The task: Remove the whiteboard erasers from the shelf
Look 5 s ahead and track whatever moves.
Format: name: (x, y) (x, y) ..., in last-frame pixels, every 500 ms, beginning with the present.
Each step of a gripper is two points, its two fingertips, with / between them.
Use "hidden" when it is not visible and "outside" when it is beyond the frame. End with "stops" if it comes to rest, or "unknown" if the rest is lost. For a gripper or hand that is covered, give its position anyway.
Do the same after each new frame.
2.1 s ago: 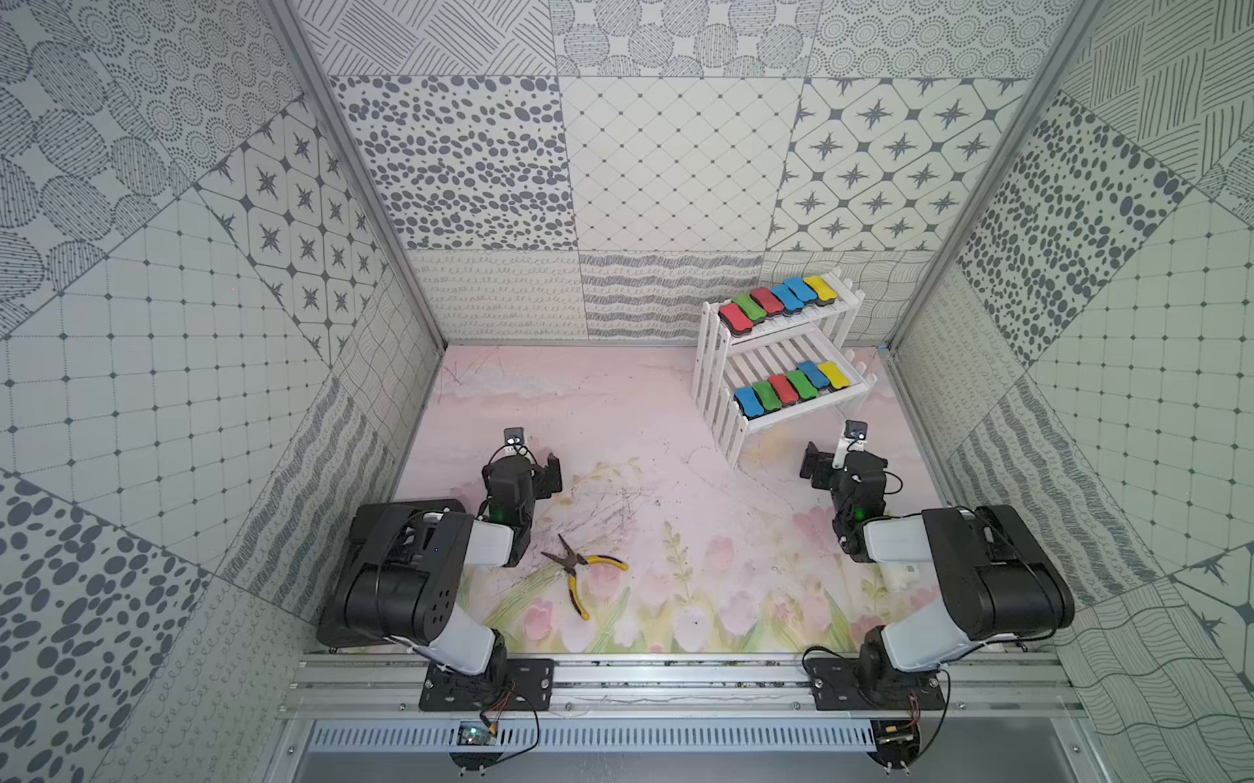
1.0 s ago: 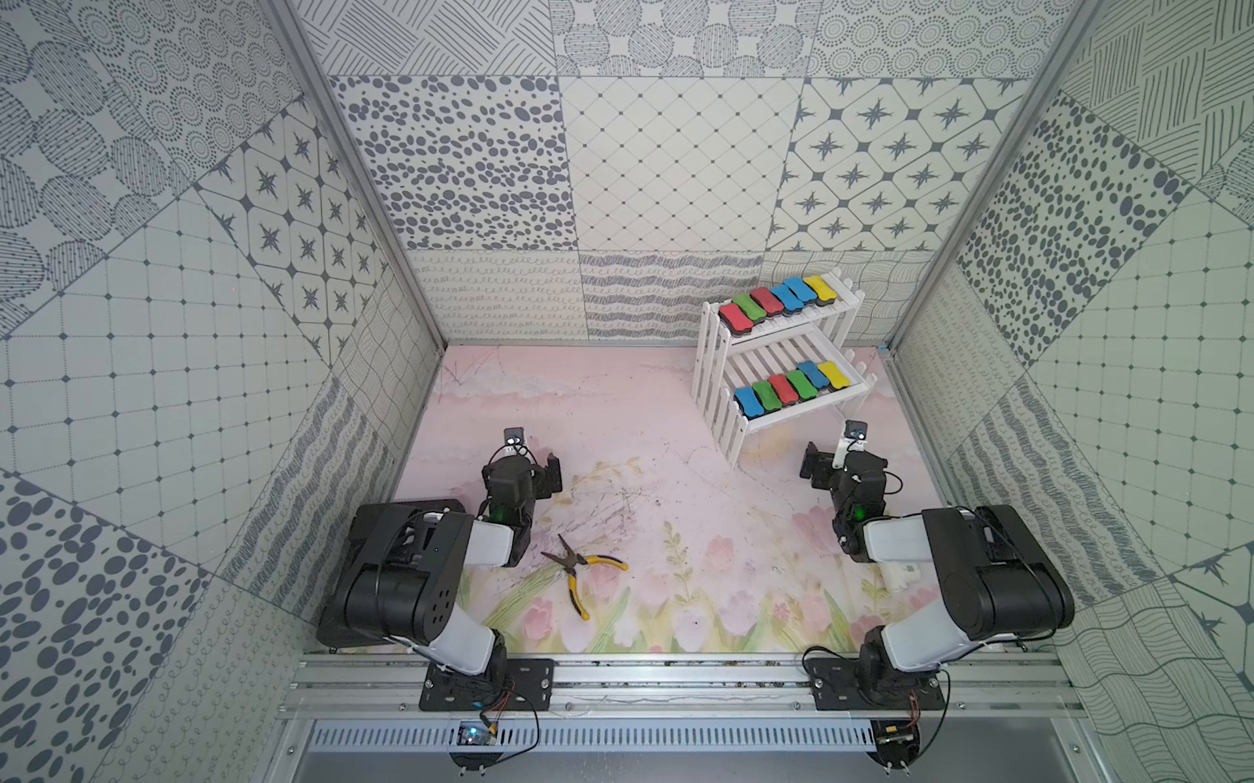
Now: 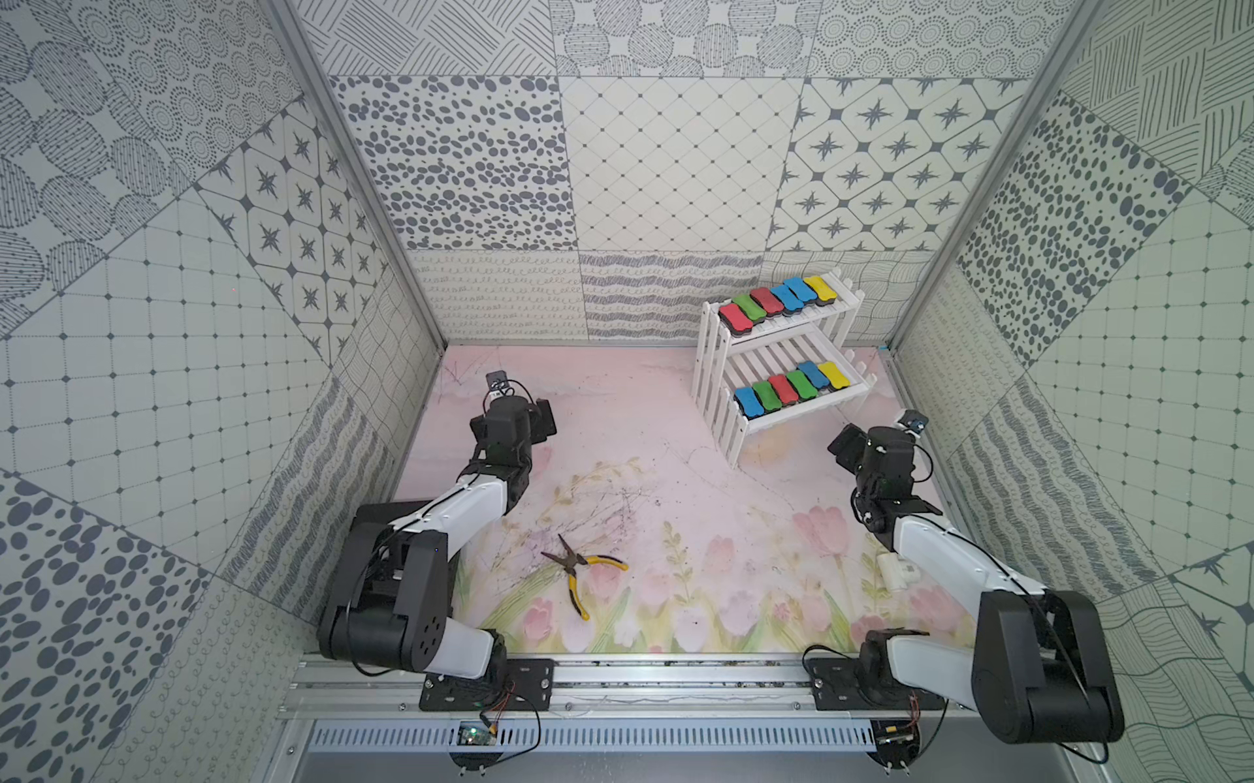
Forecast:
white two-tier shelf: (780, 364) (780, 364) (780, 364) (780, 364) (781, 368) (766, 377) (732, 384) (703, 388) (690, 388) stops
yellow eraser: (821, 290) (821, 290) (821, 290) (821, 290) (823, 296) (811, 311) (775, 319) (743, 323) (731, 325) stops
blue eraser: (801, 290) (801, 290) (801, 290) (801, 290) (803, 295) (790, 309) (753, 317) (721, 319) (709, 321) stops
blue eraser: (786, 298) (786, 298) (786, 298) (786, 298) (787, 302) (771, 315) (734, 323) (701, 327) (690, 327) stops
red eraser: (766, 301) (766, 301) (766, 301) (766, 301) (766, 305) (750, 315) (712, 323) (680, 325) (668, 325) stops
robot's left gripper: (489, 413)/(535, 401) (493, 407)/(531, 378) (530, 419)/(565, 391) (540, 438)/(576, 411) (541, 442)/(577, 415) (539, 441)/(575, 415) (528, 437)/(564, 410) (521, 440)/(558, 411) (518, 441)/(555, 413) (526, 440)/(560, 415) (572, 447)/(611, 432)
robot's right gripper: (845, 427)/(884, 452) (809, 398)/(843, 408) (732, 401)/(755, 400) (728, 413)/(744, 411) (727, 414)/(732, 414) (700, 422)/(703, 421) (657, 436)/(660, 436) (622, 432)/(625, 432) (585, 424)/(607, 423) (693, 393)/(720, 393) (750, 405)/(779, 408)

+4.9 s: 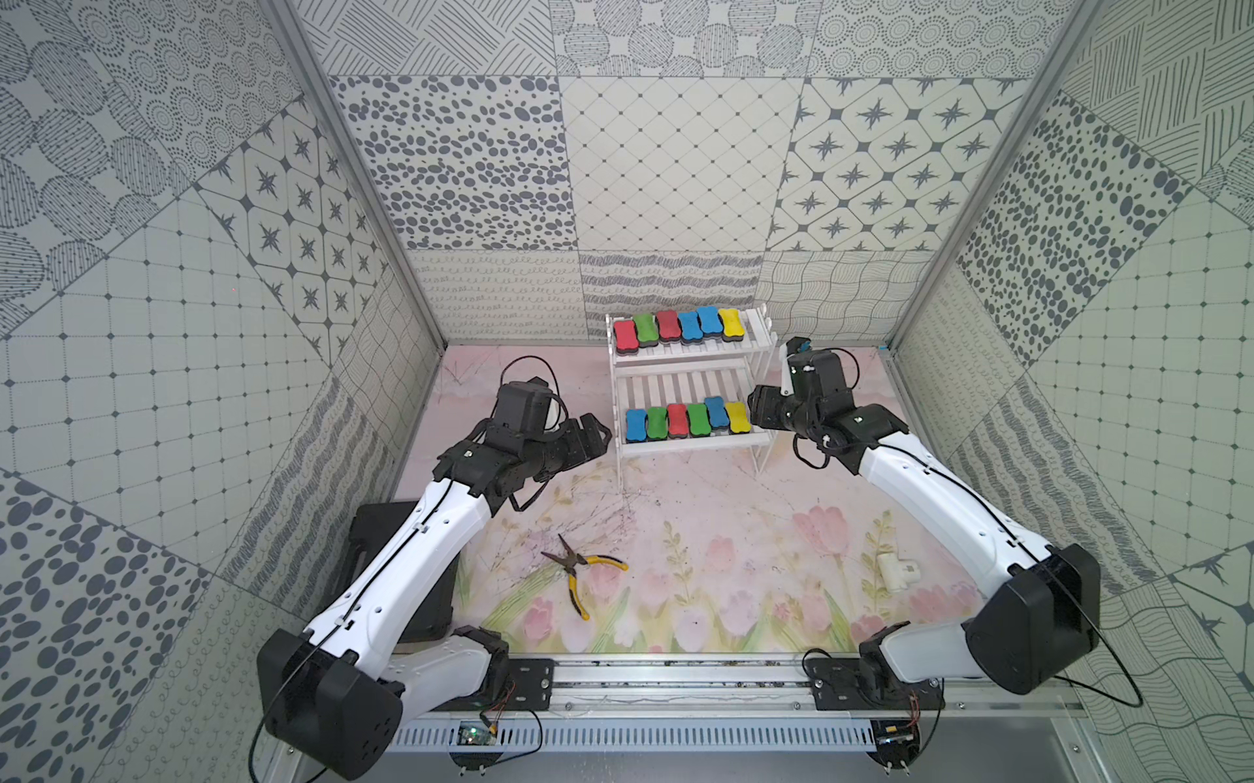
yellow eraser: (731, 325) (731, 326) (731, 328) (731, 329) (731, 329) (731, 329) (731, 329) hidden hidden (754, 421) (734, 511)
robot's left gripper: (570, 446)/(607, 430) (571, 451)/(612, 437) (570, 451)/(612, 437) (572, 448)/(617, 434) (599, 458)/(645, 449) (593, 458)/(640, 450) (590, 458)/(637, 450) (587, 457)/(635, 448) (587, 457)/(634, 448) (582, 488)/(628, 478) (582, 503)/(626, 491)
robot's right gripper: (747, 399)/(777, 402) (758, 414)/(777, 416) (757, 425)/(764, 426) (761, 413)/(786, 417) (734, 305)/(761, 306) (713, 314)/(741, 313) (720, 314)/(744, 313) (720, 325)/(743, 325) (732, 331)/(746, 331) (742, 429)/(757, 428) (725, 514)/(738, 514)

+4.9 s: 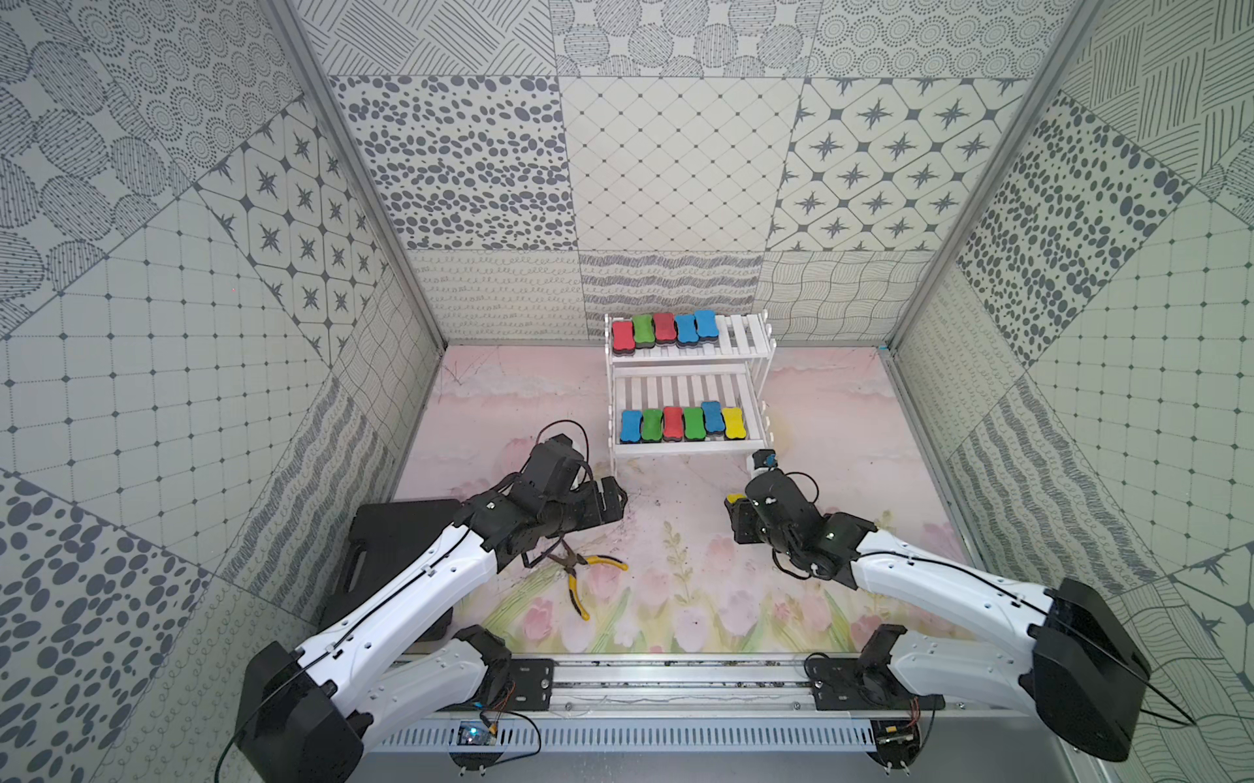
robot's right gripper: (730, 509)/(743, 508) (721, 512)/(734, 513) (717, 515)/(744, 518) (728, 489)/(760, 494) (737, 450)/(769, 451) (706, 348)/(740, 345) (692, 311)/(720, 311) (698, 311)/(721, 312) (703, 321)/(724, 322) (714, 329)/(734, 330) (704, 325)/(737, 325)

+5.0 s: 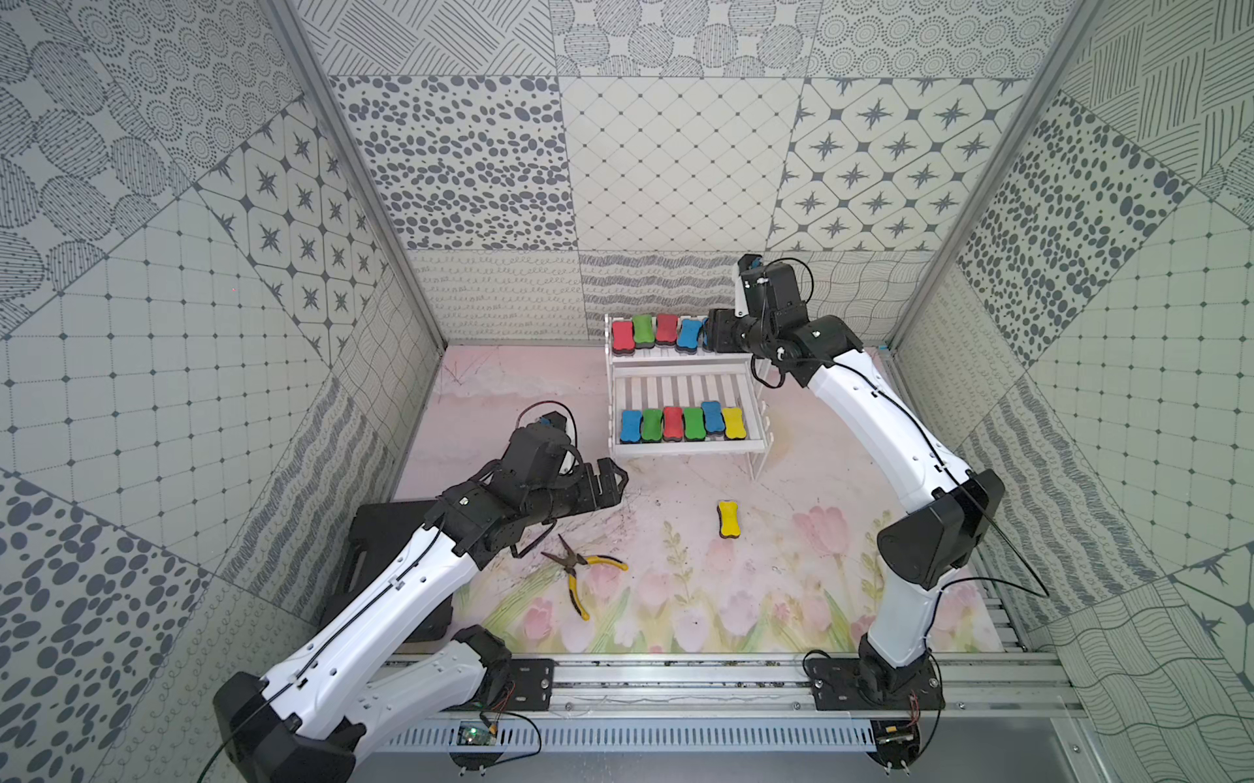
blue eraser: (709, 333) hidden hidden hidden hidden (745, 366) (733, 433) (713, 513) hidden hidden hidden
robot's right gripper: (704, 325)/(737, 325) (700, 331)/(730, 331) (704, 329)/(734, 329) (702, 323)/(735, 322) (701, 332)/(727, 331) (714, 343)/(733, 342) (728, 439)/(746, 436) (705, 523)/(722, 520) (698, 520)/(714, 520) (710, 516)/(726, 517) (707, 515)/(731, 517)

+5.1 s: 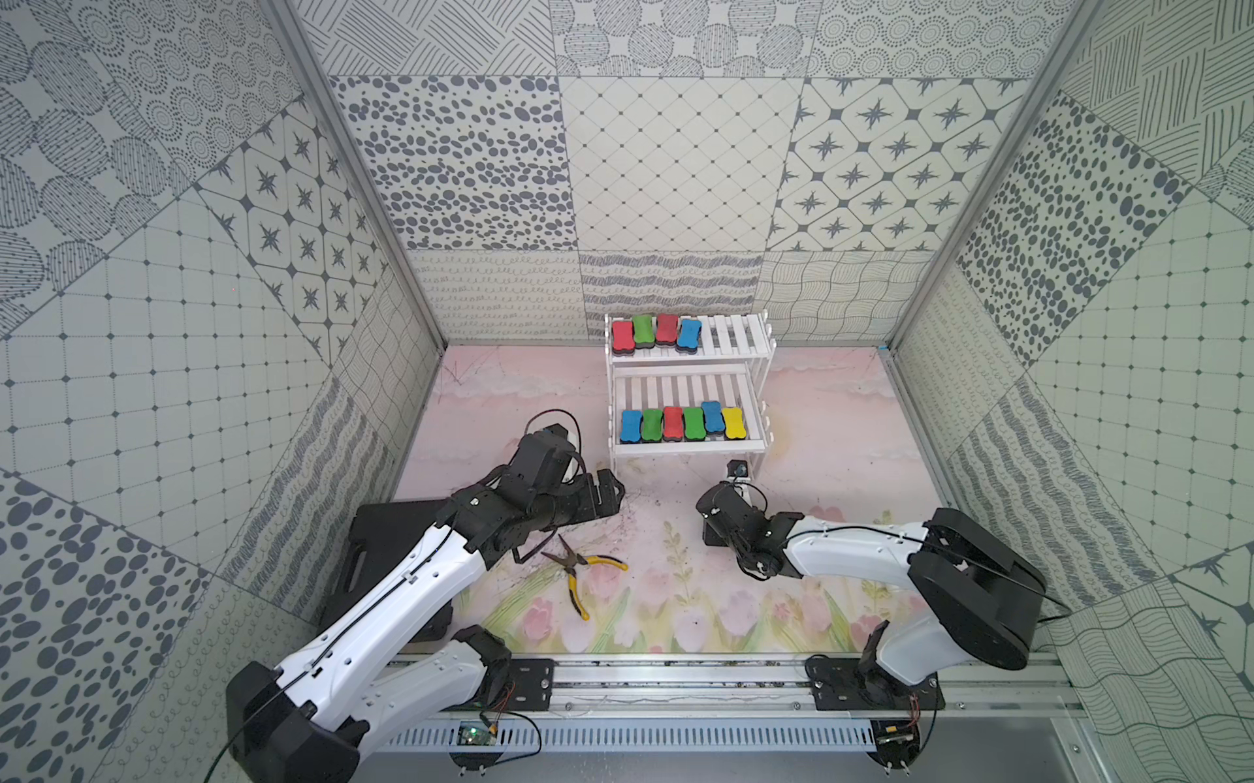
blue eraser: (688, 335) (688, 335) (688, 335) hidden hidden hidden hidden hidden (713, 343) (711, 460) hidden
robot's right gripper: (707, 514)/(731, 515) (700, 471)/(725, 470) (684, 323)/(711, 323) (674, 329)/(701, 329) (685, 330)/(707, 330) (690, 327)/(722, 327) (681, 317)/(716, 318) (690, 330)/(708, 330) (703, 345)/(720, 344) (703, 462)/(719, 460) (679, 508)/(694, 508)

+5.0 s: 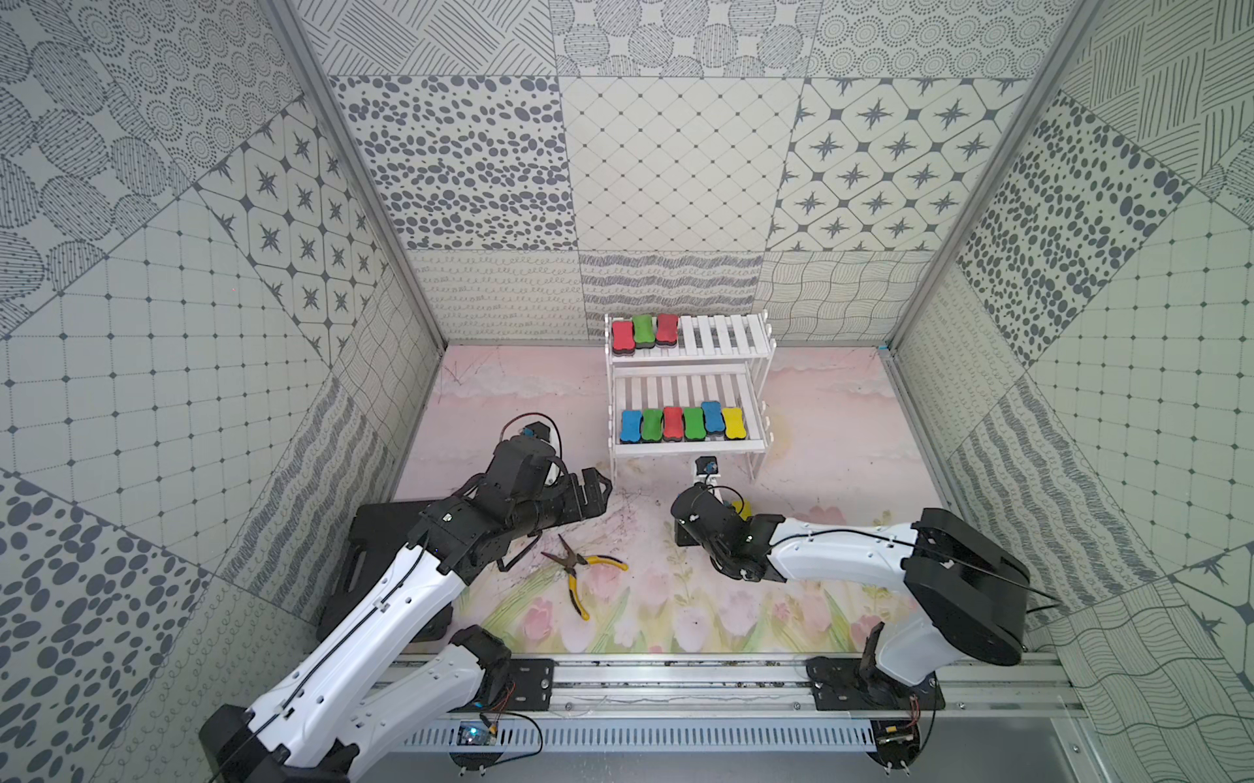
robot's right gripper: (679, 508)/(694, 508) (685, 514)/(700, 515) (678, 511)/(702, 512) (677, 500)/(702, 500) (665, 375)/(692, 374) (652, 328)/(679, 327) (664, 330)/(688, 329) (677, 330)/(702, 329) (665, 316)/(697, 314) (660, 328)/(689, 326) (668, 325)/(685, 324)

